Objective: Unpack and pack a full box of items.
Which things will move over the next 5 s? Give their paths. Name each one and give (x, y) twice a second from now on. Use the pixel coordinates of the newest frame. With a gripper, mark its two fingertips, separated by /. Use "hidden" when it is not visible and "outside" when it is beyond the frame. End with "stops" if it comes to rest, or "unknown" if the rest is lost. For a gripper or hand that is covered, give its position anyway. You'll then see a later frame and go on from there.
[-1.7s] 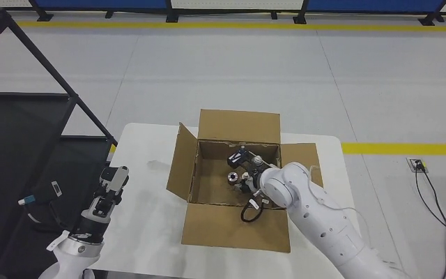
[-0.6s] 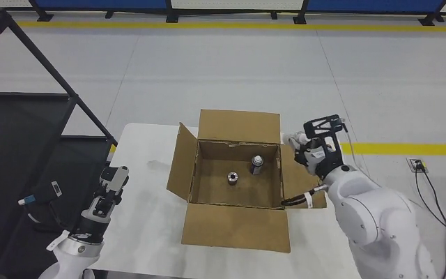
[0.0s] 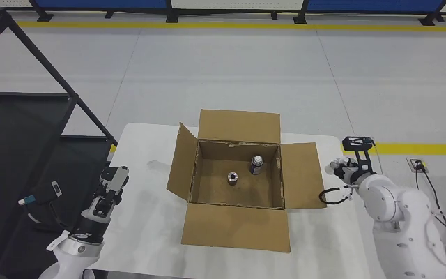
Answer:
white bottle: (335, 167) (333, 171) (330, 175) stops
purple spray can: (256, 165) (256, 165) (256, 165) (256, 165) (256, 165) (256, 165) (256, 165) (256, 165) (251, 162) (271, 170) (308, 186)
robot's left gripper: (117, 170)/(124, 169) (117, 170)/(124, 169) (117, 170)/(124, 169) (117, 170)/(124, 169) (109, 174)/(113, 172) stops
robot's right gripper: (332, 163)/(342, 163) (325, 174)/(334, 173) (316, 173)/(349, 171) (291, 150)/(339, 136) (231, 184)/(262, 161) (238, 171)/(267, 157) (241, 169)/(269, 158) (242, 168)/(267, 160) (242, 161)/(253, 158) (275, 156)/(289, 153) (344, 186)/(360, 187)

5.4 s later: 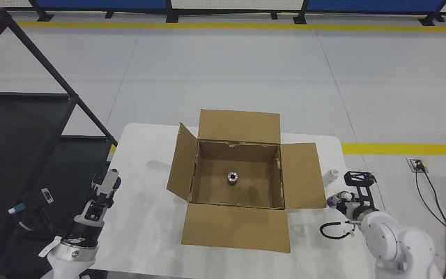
purple spray can: (339, 199) hidden hidden hidden (331, 204) (331, 204) (331, 204) (331, 204) hidden (331, 204) (331, 204)
hollow metal cylinder: (233, 179) (233, 179) (233, 179) (233, 179) (233, 179) (234, 174) (236, 168) (269, 174) (326, 204) (334, 230) (328, 231)
robot's left gripper: (109, 174)/(113, 172) (109, 174)/(113, 172) (109, 174)/(113, 172) (106, 180)/(110, 176) (100, 184)/(102, 179) stops
robot's right gripper: (334, 198)/(347, 198) (324, 201)/(342, 201) (334, 176)/(379, 182) (236, 189)/(271, 163) (215, 188)/(245, 169) (218, 186)/(242, 172) (217, 168)/(223, 165) (261, 168)/(268, 165) (325, 209)/(334, 208) (328, 227)/(336, 227) (319, 228)/(334, 228)

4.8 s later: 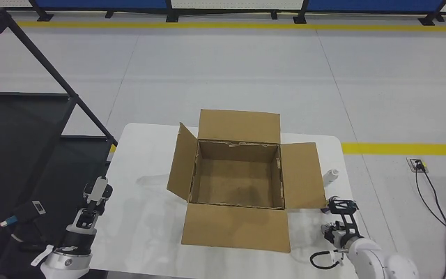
hollow metal cylinder: (328, 230) (328, 233) (328, 233) (328, 233) (328, 233) (328, 233) (328, 233) (328, 233) (328, 232) (332, 224) (336, 216)
cardboard box: (237, 176) (237, 176) (237, 176) (234, 177) (230, 177) (227, 177) stops
robot's right gripper: (323, 227)/(331, 227) (317, 228)/(337, 229) (326, 186)/(355, 187) (313, 170)/(324, 172) (312, 172)/(312, 172) (304, 170)/(304, 170) (319, 171)/(343, 173) (318, 177)/(346, 176) (333, 232)/(368, 220) (317, 242)/(350, 226) (322, 235)/(330, 230)

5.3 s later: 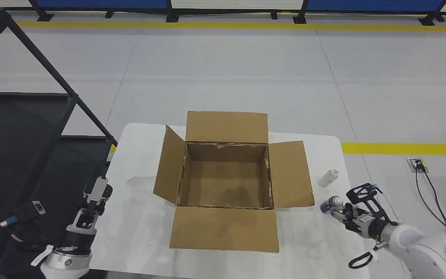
purple spray can: (331, 204) (331, 204) (331, 204) (331, 204) (331, 204) (331, 204) (331, 204) (331, 204) (331, 204) (334, 201) (315, 191)
hollow metal cylinder: (339, 211) (290, 194) (240, 177) hidden hidden (229, 177) stops
robot's right gripper: (335, 213)/(341, 210) (306, 172)/(313, 169) (235, 178)/(241, 173) (224, 177)/(229, 173) (221, 181)/(233, 175) (214, 181)/(239, 167) (217, 184)/(246, 164) (319, 178)/(363, 169) (326, 204)/(363, 199) (324, 203)/(343, 201) (340, 175)/(351, 173)

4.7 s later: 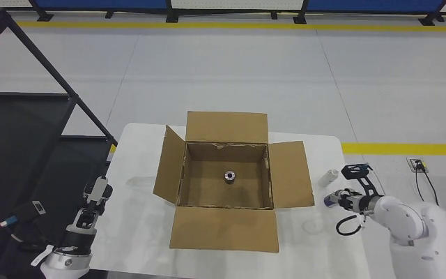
white bottle: (328, 178) hidden (328, 178) (328, 178) (328, 178) (328, 178) (328, 178) (328, 178) (300, 180) (265, 182) (233, 193)
purple spray can: (335, 199) (301, 186) (264, 184) (246, 185) (243, 184) stops
robot's right gripper: (332, 197)/(341, 195) (316, 178)/(327, 173) (246, 188)/(255, 181) (241, 183)/(249, 178) (231, 189)/(256, 173) (279, 153)/(323, 140) (319, 165)/(358, 165) (315, 175)/(346, 174) (331, 157)/(338, 157) (283, 162)/(290, 158) (229, 191)/(235, 186)

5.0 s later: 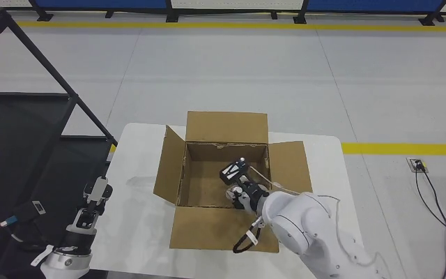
white bottle: (233, 193) (227, 190) hidden (226, 186) stops
robot's left gripper: (100, 184)/(102, 179) (100, 184)/(102, 179) (100, 184)/(102, 179) (100, 184)/(102, 179) (106, 177)/(114, 169) (142, 165)/(164, 157) (172, 167)/(199, 162) (186, 171)/(215, 170) (197, 174)/(225, 171) (196, 175)/(222, 166) (195, 173)/(220, 163)
robot's right gripper: (229, 191)/(235, 186) (220, 186)/(226, 181) (213, 189)/(229, 177) (199, 191)/(234, 166) (212, 188)/(249, 163) (275, 147)/(299, 152) (297, 149)/(321, 165) (285, 149)/(299, 165) (255, 149)/(265, 167) (241, 152)/(255, 167) (237, 154)/(255, 168)

